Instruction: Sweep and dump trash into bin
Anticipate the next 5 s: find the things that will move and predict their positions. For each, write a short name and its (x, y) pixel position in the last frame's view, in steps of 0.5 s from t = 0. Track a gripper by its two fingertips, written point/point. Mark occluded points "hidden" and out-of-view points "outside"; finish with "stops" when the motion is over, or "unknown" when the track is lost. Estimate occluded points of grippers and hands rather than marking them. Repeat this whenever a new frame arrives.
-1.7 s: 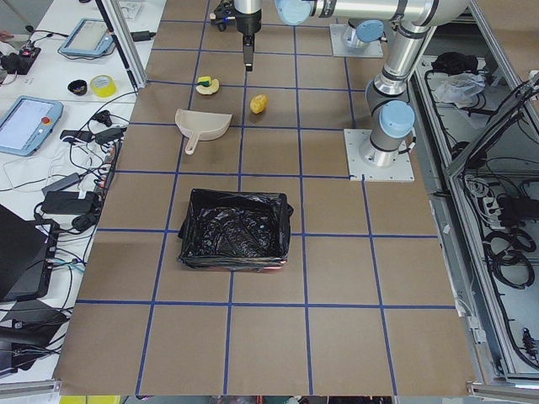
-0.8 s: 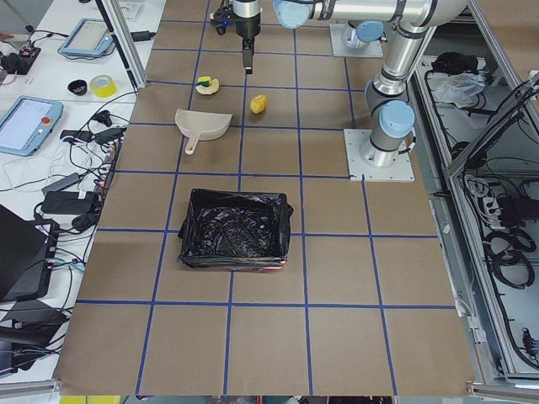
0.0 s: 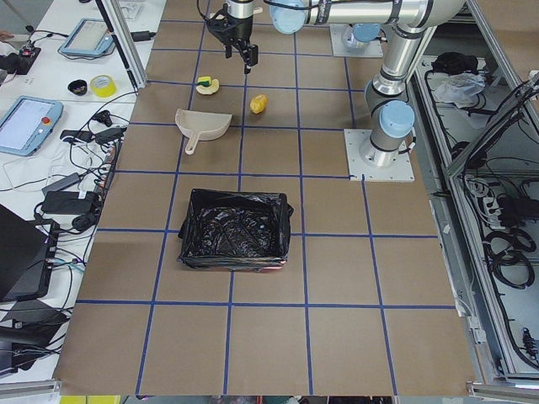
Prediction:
beige dustpan: (202, 125) (202, 125) (202, 125) (202, 125) (202, 125) (202, 125) (203, 125) (203, 125) (202, 115) (202, 110) (203, 108)
robot's left gripper: (244, 74)/(226, 60) (227, 88)/(204, 77) (206, 112)/(183, 104) (202, 132)/(180, 127) (200, 143)/(178, 140) (200, 149)/(178, 146) (200, 150)/(180, 147) (194, 145)/(186, 144) (190, 136)/(182, 134) (194, 125)/(187, 123) (197, 127)/(189, 125)
robot's right gripper: outside outside (257, 3)/outside (258, 17)/(257, 8) (256, 17)/(257, 9) (256, 16)/(256, 9) (256, 16)/(256, 11) (256, 15)/(256, 12) (256, 12)/(255, 9) (258, 25)/(258, 21) (264, 47)/(264, 43)

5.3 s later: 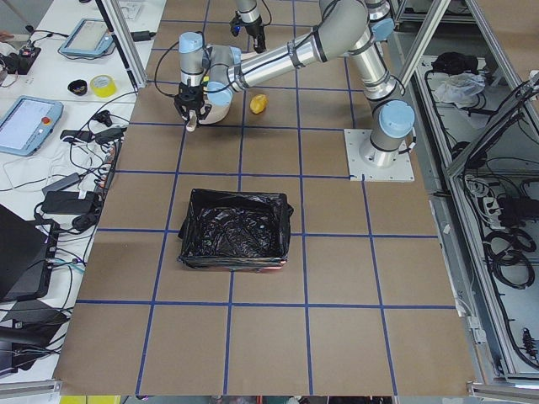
beige dustpan: (204, 108) (204, 108) (204, 108) (203, 107) (202, 107) (202, 105) (212, 110) (233, 118) (253, 125) stops
beige hand brush: hidden hidden hidden hidden hidden hidden (264, 60) hidden hidden hidden (268, 109)
pale yellow curved food piece: (209, 88) (209, 88) (209, 88) hidden hidden hidden (217, 109) hidden hidden hidden hidden
orange-yellow potato-shaped lump: (259, 104) (259, 104) (259, 104) (259, 104) (259, 104) (259, 104) (259, 104) (259, 104) (259, 104) hidden (241, 116)
robot's left gripper: (197, 127)/(189, 126) (197, 127)/(189, 126) (197, 127)/(189, 126) (195, 127)/(187, 125) (195, 127)/(187, 125) (195, 125)/(188, 124) (202, 130)/(194, 129) (229, 143)/(221, 142) (252, 147)/(244, 146) stops
robot's right gripper: (263, 59)/(264, 55) (256, 70)/(257, 66) (250, 78)/(251, 74) (247, 92)/(248, 89) (250, 86)/(251, 83) (267, 63)/(268, 59) (295, 54)/(296, 49) (315, 71)/(317, 66) (321, 87)/(323, 83) (311, 101)/(313, 98) (300, 112)/(301, 108)

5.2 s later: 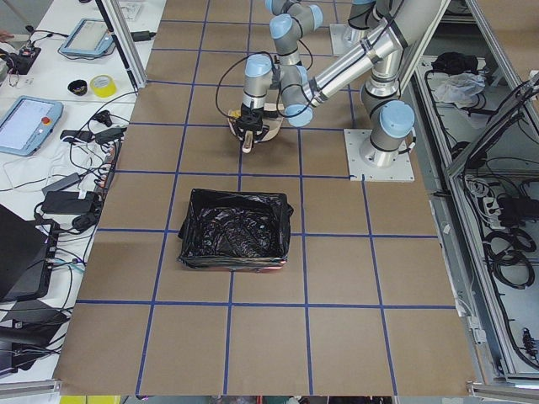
beige dustpan: (256, 125) (251, 118) (244, 118) (234, 133) (224, 149) (216, 172) (219, 217) (218, 229) (214, 235) (205, 233) (196, 224)
beige hand brush: (268, 109) (272, 77) (270, 50) (255, 36) (240, 23) (228, 12) (228, 14) stops
yellow-green sponge: hidden hidden hidden hidden hidden (199, 170) (201, 212) hidden hidden hidden (263, 222)
pale yellow curved food piece: hidden hidden hidden hidden hidden hidden hidden hidden (228, 238) (250, 245) (263, 248)
orange-yellow potato-shaped lump: (241, 116) (235, 109) (227, 108) (215, 123) (202, 138) (194, 159) (196, 200) hidden hidden hidden (243, 215)
robot's left gripper: (251, 147)/(243, 145) (250, 144)/(242, 143) (238, 126)/(229, 125) (223, 126)/(213, 124) (218, 162)/(208, 161) (220, 208)/(208, 208) (215, 254)/(204, 252) (198, 267)/(188, 262) (186, 261)/(177, 252) (172, 241)/(164, 231) (156, 212)/(150, 200)
robot's right gripper: (302, 109)/(303, 105) (303, 85)/(304, 81) (289, 42)/(289, 38) (273, 11)/(273, 7) (260, 7)/(260, 3) (253, 9)/(253, 6) (254, 10)/(253, 7) (254, 13)/(253, 10) stops

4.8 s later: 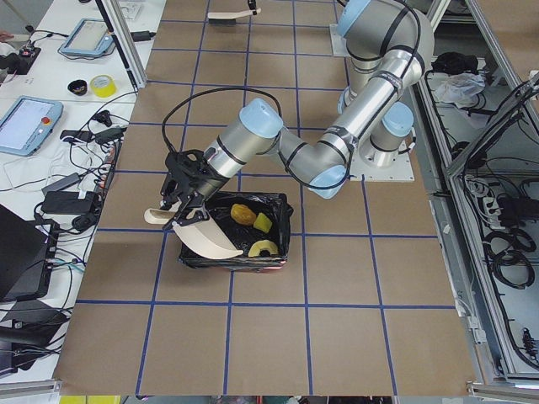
beige dustpan: (200, 232) (190, 213) (190, 178) (195, 152) (200, 130) (201, 118) (200, 119) (200, 121) (201, 124) stops
robot's left gripper: (162, 225)/(155, 213) (153, 205)/(147, 194) (158, 179)/(150, 171) (174, 156)/(164, 151) (188, 140)/(179, 137) (188, 138)/(180, 135) (190, 140)/(182, 138) (192, 145)/(184, 144) (193, 148)/(185, 147) (194, 148)/(186, 147) (199, 148)/(191, 147)
robot's right gripper: (254, 15)/(254, 12) (254, 16)/(254, 9) (253, 6)/outside outside outside outside outside stops

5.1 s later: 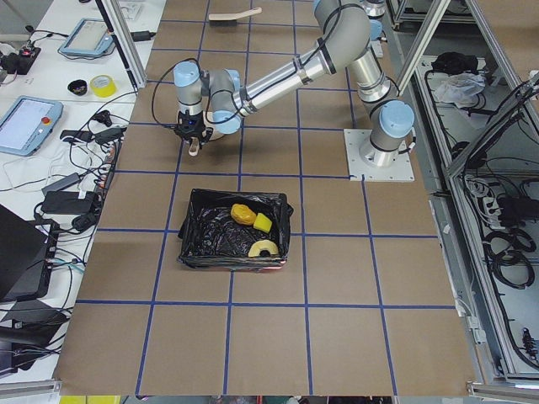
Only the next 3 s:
robot's left gripper: (200, 148)/(192, 147) (202, 148)/(194, 147) (208, 146)/(195, 144) (208, 132)/(191, 127) (207, 104)/(195, 91) (232, 77)/(222, 61) (243, 70)/(238, 53)

